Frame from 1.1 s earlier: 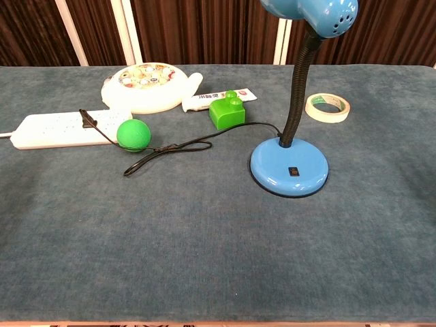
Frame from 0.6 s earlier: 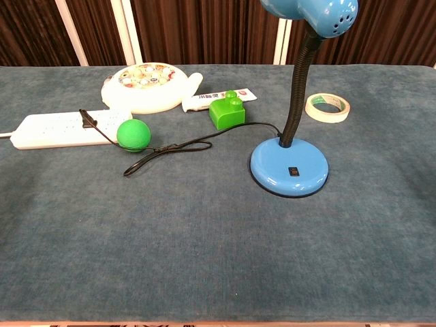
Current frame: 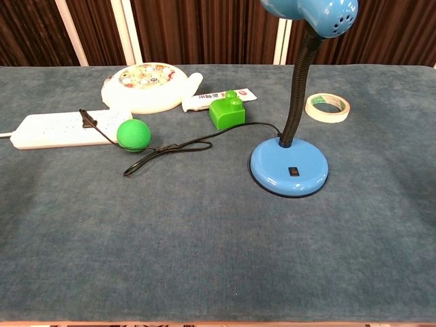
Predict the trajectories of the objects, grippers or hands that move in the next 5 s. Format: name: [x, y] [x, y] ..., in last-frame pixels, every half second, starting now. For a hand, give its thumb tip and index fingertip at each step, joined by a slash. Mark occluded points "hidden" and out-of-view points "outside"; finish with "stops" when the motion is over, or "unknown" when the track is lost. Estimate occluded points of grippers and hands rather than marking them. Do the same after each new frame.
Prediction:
five-fingered robot hand: outside [435, 174]/[416, 111] [364, 211]/[330, 153] [337, 216]/[306, 161] [329, 217]/[299, 165] [325, 222]/[293, 169] [325, 226]/[292, 172] [326, 230]/[292, 173] [371, 201]/[338, 144] [435, 178]/[397, 120] outside

